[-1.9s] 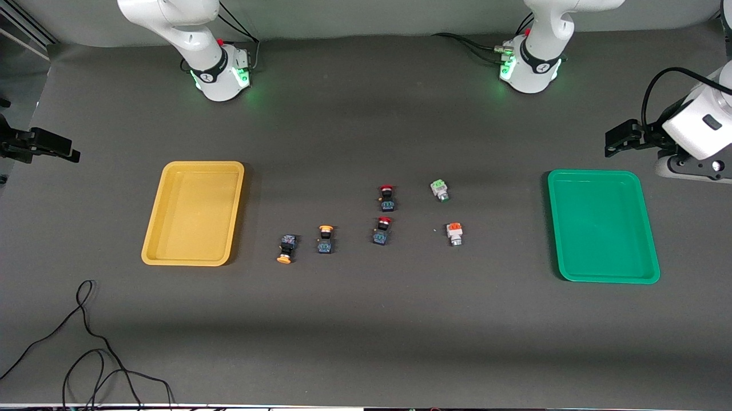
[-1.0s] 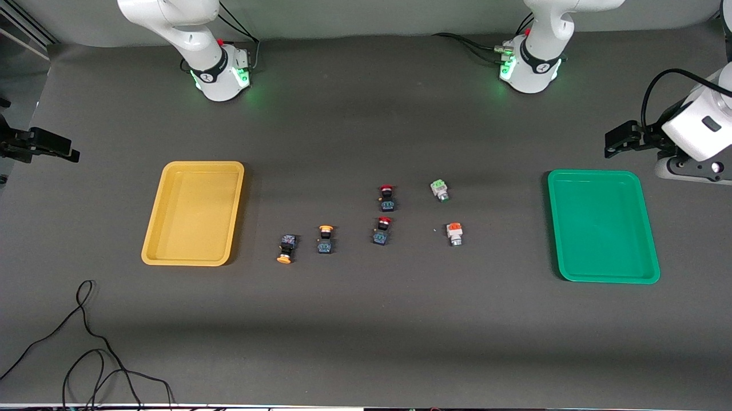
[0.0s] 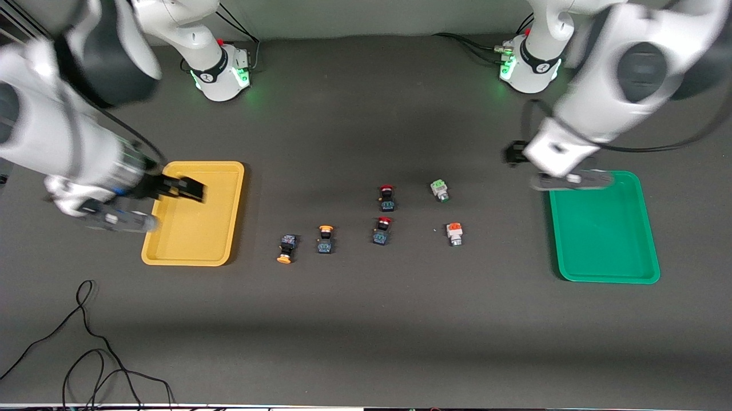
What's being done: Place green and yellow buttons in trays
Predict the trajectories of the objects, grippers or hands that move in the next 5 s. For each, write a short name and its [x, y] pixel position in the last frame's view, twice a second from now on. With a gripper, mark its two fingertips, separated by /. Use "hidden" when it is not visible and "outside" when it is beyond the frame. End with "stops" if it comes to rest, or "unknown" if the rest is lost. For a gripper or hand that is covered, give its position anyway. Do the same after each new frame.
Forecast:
black button with yellow cap: [286, 249] [286, 249] [286, 249] [285, 249] [274, 248] [236, 237] [208, 224] stops
white button with green top: [439, 190] [439, 190] [439, 190] hidden hidden hidden [586, 202] [613, 219] [583, 229] stops
robot's left gripper: [512, 163]/[553, 161] [433, 154]/[468, 144] [423, 181]/[452, 171] [423, 193]/[450, 184] [430, 192]/[442, 188] [482, 190]/[498, 187] [599, 190]/[616, 190] [594, 222]/[609, 223] [575, 226]/[590, 228] [597, 218]/[633, 222] [569, 218]/[609, 221]
robot's right gripper: [163, 196]/[203, 199] [224, 226]/[258, 230] [260, 239]/[290, 243] [268, 245]/[293, 248] [274, 249]/[288, 251] [221, 232]/[237, 233] [199, 227]/[213, 226] [203, 224]/[218, 223] [184, 221]/[215, 221] [180, 219]/[214, 219] [227, 224]/[261, 227]

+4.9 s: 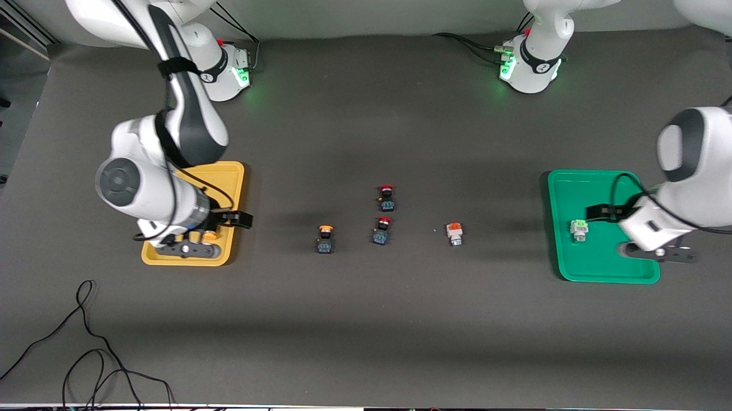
black and blue button with yellow cap: [325, 239] [325, 239] [325, 239] [325, 239] [322, 240] [252, 234] [213, 234] [192, 237] [182, 239] [187, 240] [189, 241]
white button with orange top: [454, 233] [454, 233] hidden hidden hidden [519, 224] [549, 223] [588, 223] [611, 223] stops
robot's left gripper: [589, 218]/[629, 221] [494, 223]/[532, 222] [439, 224]/[473, 221] [440, 230]/[469, 227] [447, 228]/[460, 227] [487, 225]/[501, 222] [626, 200]/[643, 199] [612, 215]/[626, 216] [611, 216]/[636, 218] [668, 194]/[711, 196] [658, 152]/[702, 154]
robot's right gripper: [214, 223]/[248, 225] [282, 227]/[315, 230] [303, 237]/[332, 240] [310, 242]/[336, 245] [315, 248]/[327, 250] [248, 237]/[263, 239] [168, 236]/[183, 236] [159, 239]/[172, 238] [181, 244]/[194, 243] [173, 245]/[197, 242] [119, 225]/[152, 221]

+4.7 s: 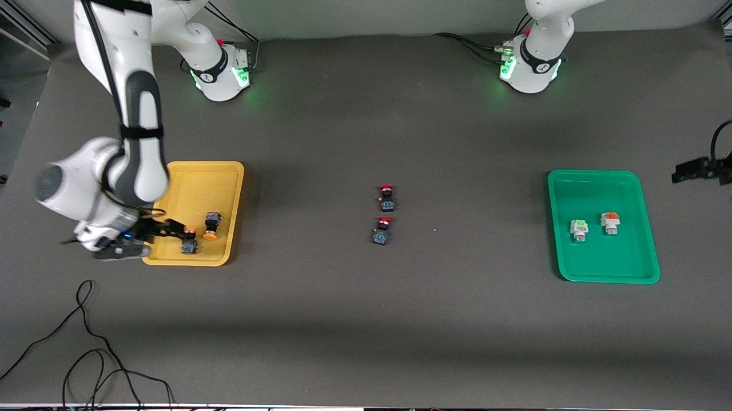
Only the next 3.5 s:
robot's left gripper: [675, 179]/[719, 181] [630, 147]/[674, 148] [605, 142]/[652, 143] [608, 143]/[655, 143] [612, 143]/[660, 144] stops
robot's right gripper: [154, 240]/[184, 237] [90, 215]/[127, 210] [17, 179]/[68, 177] [17, 169]/[67, 172] [35, 173]/[82, 177] [21, 188]/[69, 191] [5, 173]/[55, 171] [2, 142]/[50, 140]

